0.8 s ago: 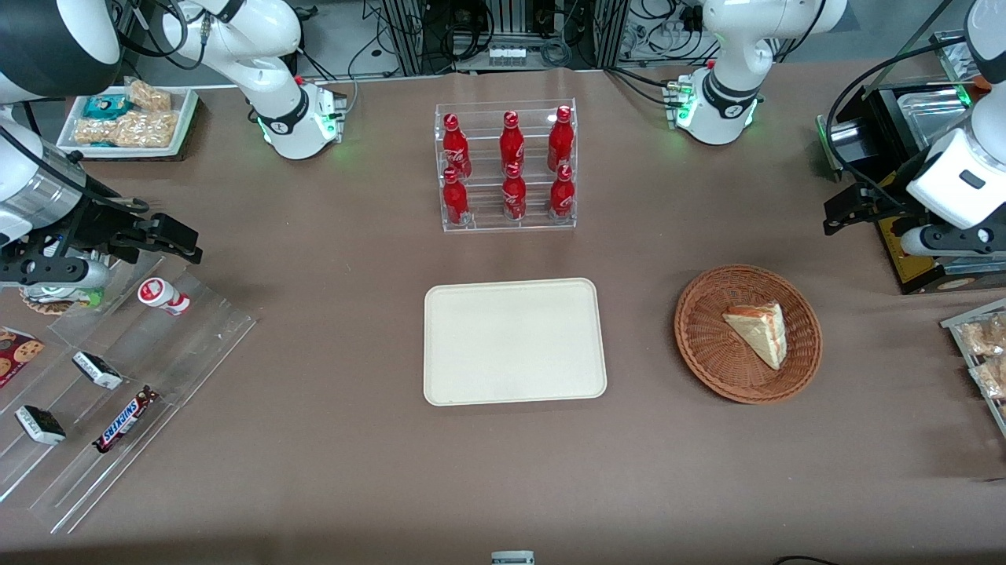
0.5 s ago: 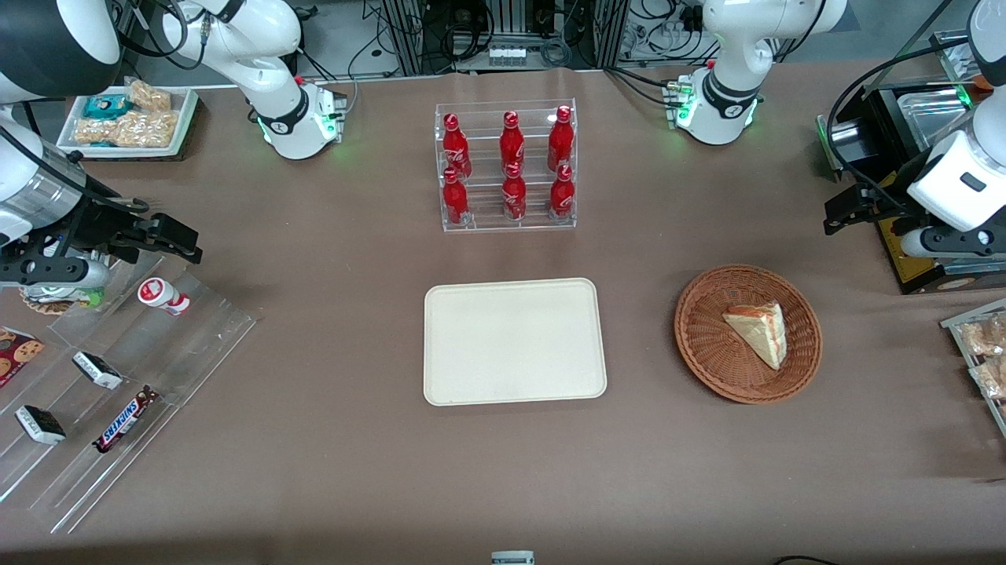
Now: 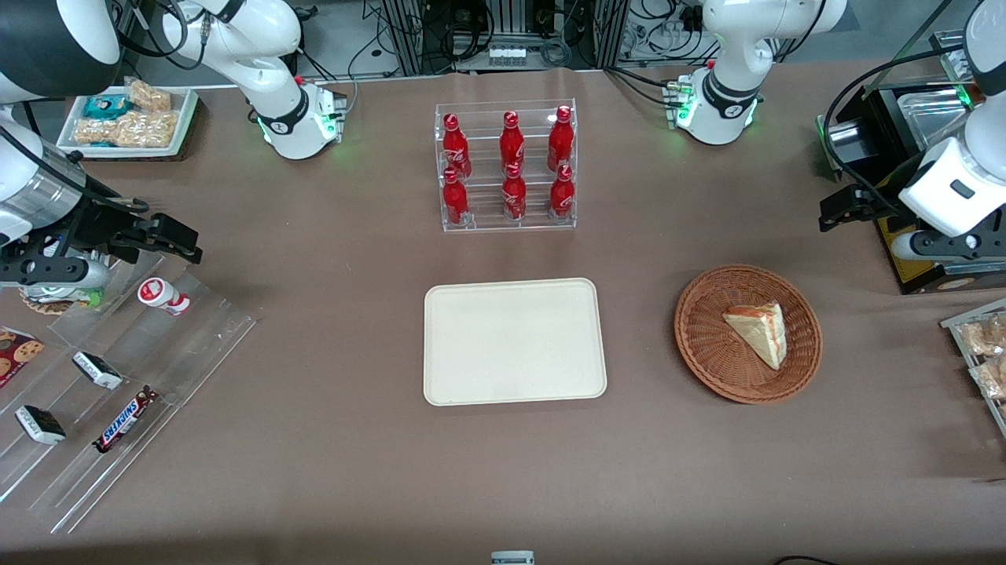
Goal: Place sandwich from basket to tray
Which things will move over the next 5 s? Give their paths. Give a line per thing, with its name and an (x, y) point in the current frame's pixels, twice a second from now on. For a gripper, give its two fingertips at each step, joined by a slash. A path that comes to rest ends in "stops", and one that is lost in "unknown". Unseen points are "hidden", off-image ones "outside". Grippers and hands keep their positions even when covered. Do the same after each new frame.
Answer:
triangular sandwich: (759, 331) (759, 331) (759, 331) (759, 331) (751, 334) (731, 341) (616, 352) (527, 353) (508, 347) stops
gripper: (824, 225)/(886, 225) (793, 261)/(849, 261) (762, 307)/(808, 302) (758, 333)/(786, 304) (756, 327)/(769, 311) (743, 327)/(750, 321) (611, 334)/(618, 332) (518, 329)/(524, 328) (504, 330)/(519, 328) (527, 330)/(575, 318) (662, 329)/(714, 316)

